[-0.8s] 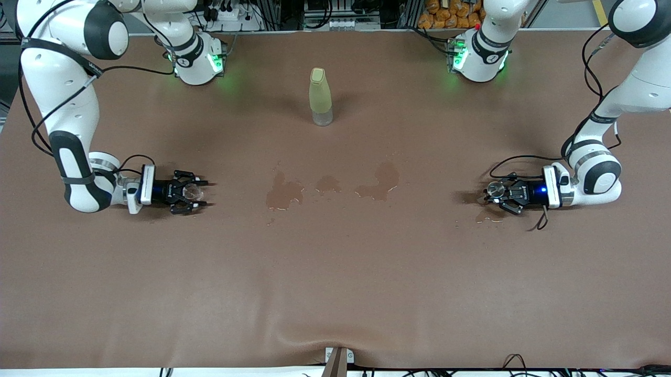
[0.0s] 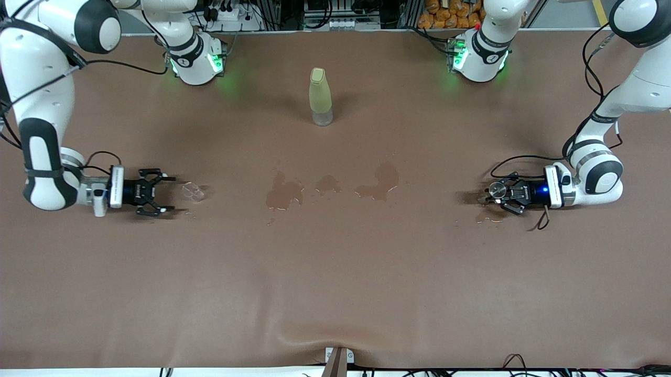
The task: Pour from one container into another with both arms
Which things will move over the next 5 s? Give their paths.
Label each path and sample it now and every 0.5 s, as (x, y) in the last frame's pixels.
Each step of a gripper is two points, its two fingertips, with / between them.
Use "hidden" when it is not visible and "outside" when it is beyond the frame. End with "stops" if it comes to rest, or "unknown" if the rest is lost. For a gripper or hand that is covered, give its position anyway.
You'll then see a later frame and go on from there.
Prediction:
robot's left gripper: (486, 191)/(487, 199) (488, 187)/(490, 204) (489, 184)/(491, 203) (498, 180)/(502, 206) (513, 177)/(514, 205) (541, 176)/(542, 205) (564, 173)/(569, 205) (572, 176)/(583, 209) (582, 175)/(604, 206) (596, 174)/(625, 204) (606, 177)/(643, 198)
robot's right gripper: (173, 207)/(174, 180) (121, 193)/(125, 163) (70, 171)/(84, 143) (29, 142)/(54, 119) (30, 120)/(66, 104) (37, 103)/(82, 98) (8, 103)/(54, 103) (10, 109)/(56, 109) (12, 112)/(57, 112) (6, 125)/(53, 125) (10, 129)/(56, 129)

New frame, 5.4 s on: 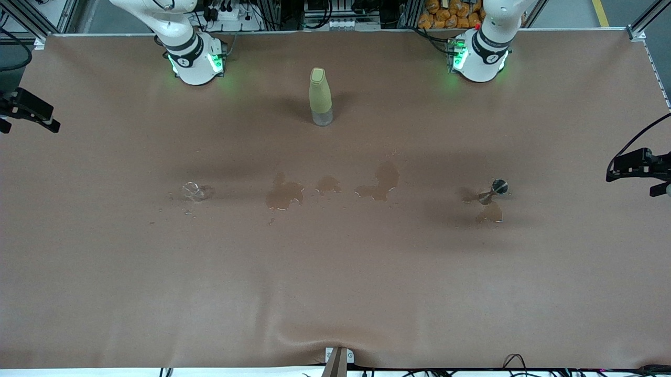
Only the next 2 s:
robot's left gripper: (608, 179)/(648, 192) (605, 176)/(647, 188) (608, 177)/(651, 185) (594, 160)/(643, 163) (575, 144)/(622, 145)

